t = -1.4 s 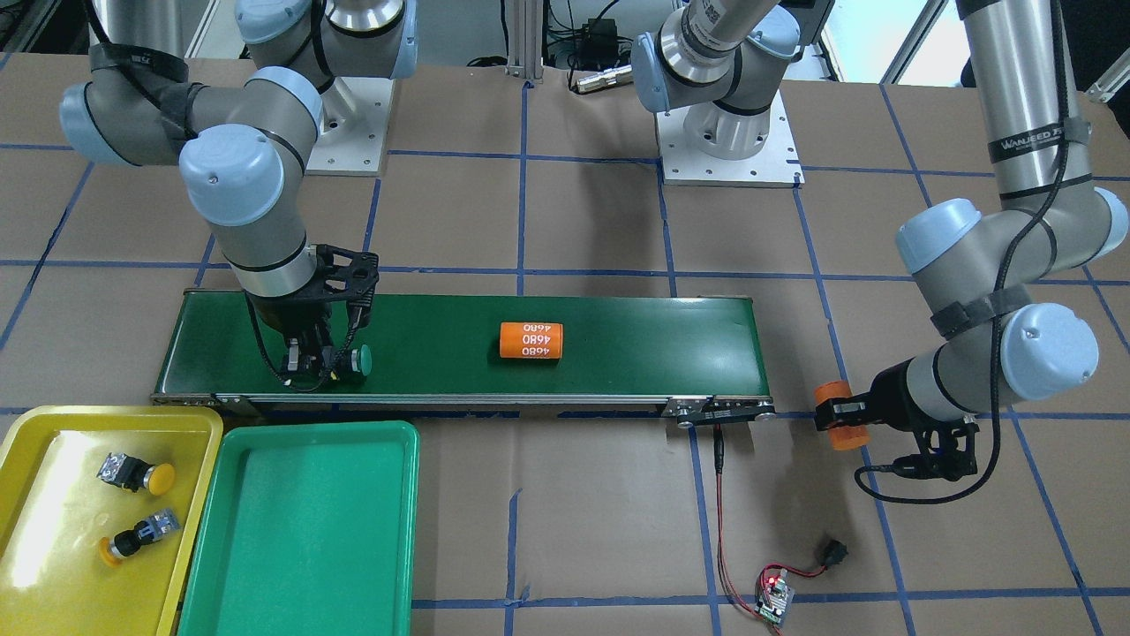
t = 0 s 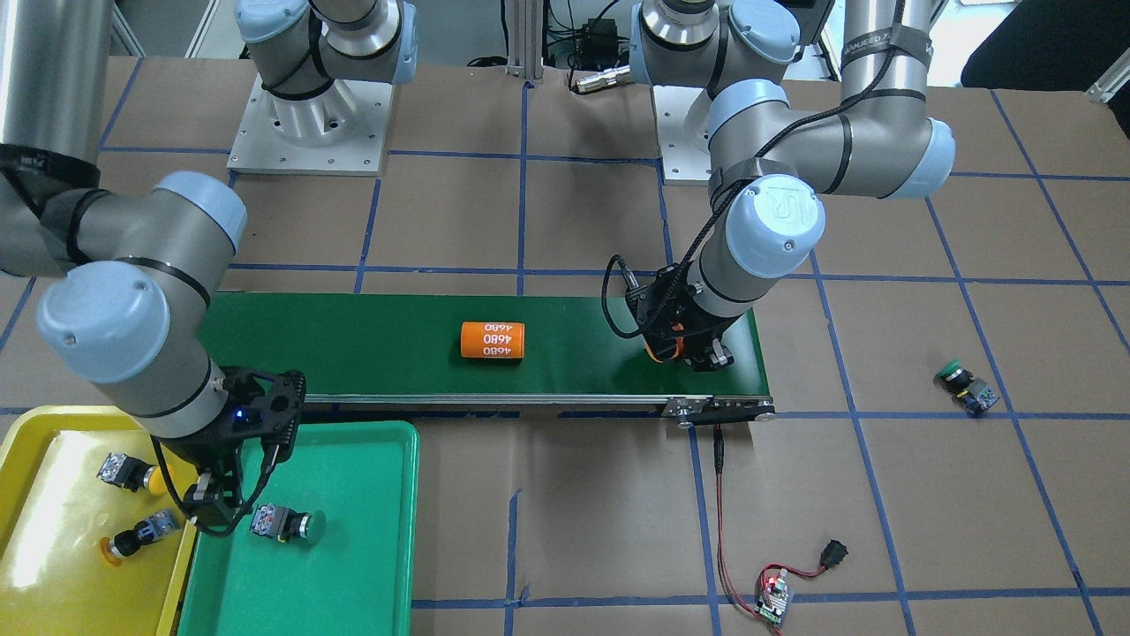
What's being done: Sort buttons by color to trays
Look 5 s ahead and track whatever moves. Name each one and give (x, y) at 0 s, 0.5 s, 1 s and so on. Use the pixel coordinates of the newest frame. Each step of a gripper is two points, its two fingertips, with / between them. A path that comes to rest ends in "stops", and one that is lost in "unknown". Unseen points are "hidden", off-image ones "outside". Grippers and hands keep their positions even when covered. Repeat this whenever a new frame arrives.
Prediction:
orange cylinder marked 4680: (493, 341) (479, 340) (466, 340) (452, 339) (438, 339) (424, 339) (409, 339) (396, 339) (382, 339) (367, 339) (353, 339)
plain orange cylinder: (676, 341) (664, 341) (653, 341) (641, 341) (628, 341) (615, 341) (602, 341) (588, 341) (574, 341) (561, 341) (546, 341)
green-capped push button: (966, 387) (966, 387) (966, 387) (966, 387) (966, 387) (966, 387) (966, 387) (966, 387) (966, 387) (953, 385) (893, 370)
robot's left gripper: (680, 355)/(664, 325) (667, 356)/(656, 323) (713, 379)/(693, 319) (860, 396)/(820, 338) (954, 398)/(893, 362) (1003, 391)/(942, 381) (1000, 380)/(947, 382) (987, 381)/(940, 388) (970, 393)/(946, 396) (976, 392)/(949, 392) (932, 374)/(902, 362)
robot's right gripper: (263, 432)/(245, 504) (265, 328)/(251, 389) (285, 305)/(273, 361) (291, 305)/(279, 361) (291, 307)/(277, 363) (284, 318)/(269, 375) (281, 316)/(266, 375) (287, 310)/(275, 369) (295, 306)/(283, 364) stops

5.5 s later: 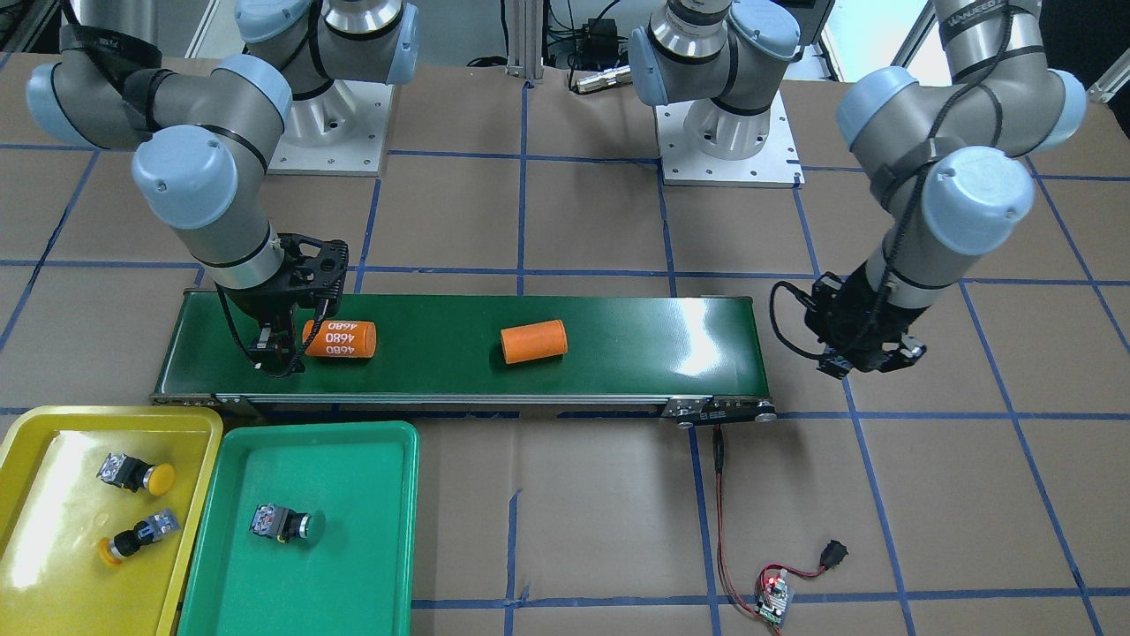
orange cylinder marked 4680: (341, 339) (327, 338) (312, 337) (298, 337) (282, 337) (267, 337) (251, 337) (237, 337) (222, 337) (207, 336) (193, 336)
plain orange cylinder: (533, 341) (520, 341) (507, 341) (493, 341) (479, 341) (465, 341) (451, 341) (437, 341) (423, 341) (408, 340) (393, 339)
green-capped push button: (839, 357) (757, 365) (698, 365) (679, 350) (663, 341) (649, 340) (635, 339) (622, 339) (608, 339) (594, 339) (580, 339)
robot's left gripper: (851, 363)/(825, 341) (748, 382)/(735, 355) (692, 379)/(690, 352) (681, 356)/(678, 330) (693, 365)/(683, 311) (726, 356)/(688, 307) (754, 306)/(691, 272) (790, 228)/(711, 207) (796, 195)/(715, 186) (802, 205)/(721, 203) (815, 223)/(731, 222)

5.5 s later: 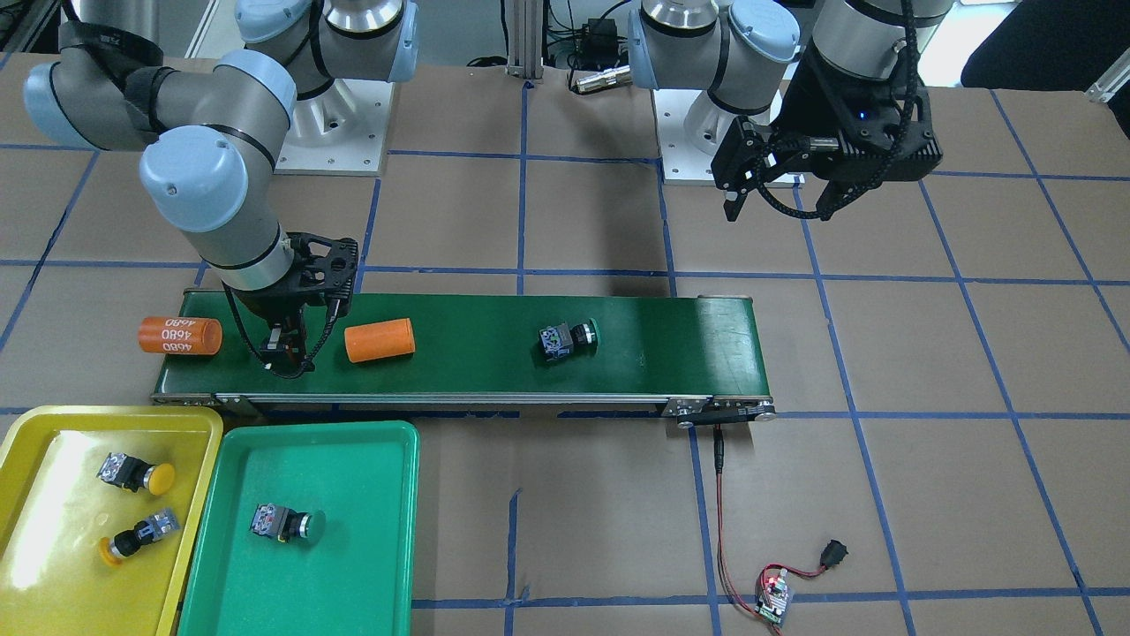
orange cylinder marked 4680: (180, 336) (162, 336) (132, 343) (101, 351) stops
plain orange cylinder: (380, 339) (363, 339) (348, 339) (333, 339) (317, 339) (300, 339) (283, 339) (267, 339) (253, 338) (239, 338) (224, 337)
green-capped push button: (569, 339) (552, 338) (538, 337) (523, 337) (508, 337) (493, 337) (479, 337) (465, 337) (450, 337) (435, 337) (420, 337)
robot's right gripper: (319, 305)/(308, 365) (325, 304)/(316, 364) (335, 306)/(326, 365) (343, 311)/(335, 370) (341, 308)/(333, 367) (337, 302)/(330, 360) (338, 301)/(331, 360) (340, 301)/(333, 359) (342, 301)/(335, 359) (345, 301)/(339, 359) (363, 303)/(358, 360)

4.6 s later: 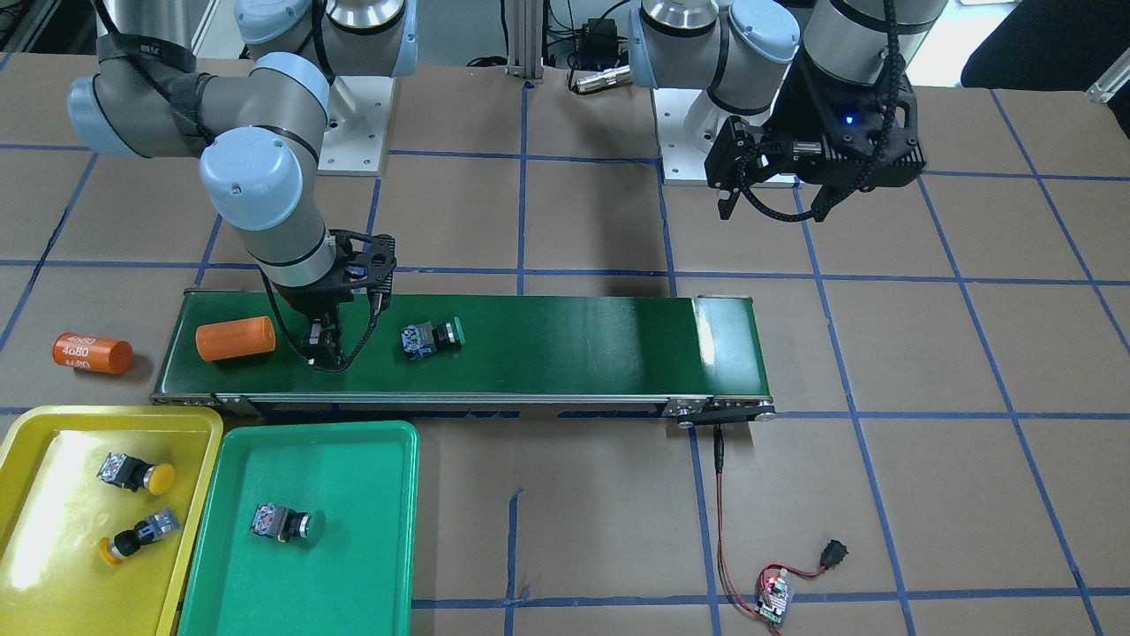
orange cylinder marked 4680: (92, 353) (92, 353) (92, 353) (91, 351) (90, 348) (89, 344) (88, 329) (87, 303) (87, 277) stops
plain orange cylinder: (235, 337) (219, 337) (203, 337) (181, 344) (153, 355) (126, 366) stops
green-capped push button: (431, 337) (417, 337) (405, 336) (381, 361) (344, 409) (308, 456) (291, 477) stops
robot's right gripper: (347, 301)/(341, 359) (371, 306)/(367, 362) (379, 317)/(377, 357) (377, 332)/(375, 357) (340, 397)/(334, 425) (278, 446)/(269, 478) (275, 401)/(243, 470) (306, 313)/(241, 371) (331, 267)/(245, 298) (340, 247)/(251, 262) (342, 242)/(252, 255)

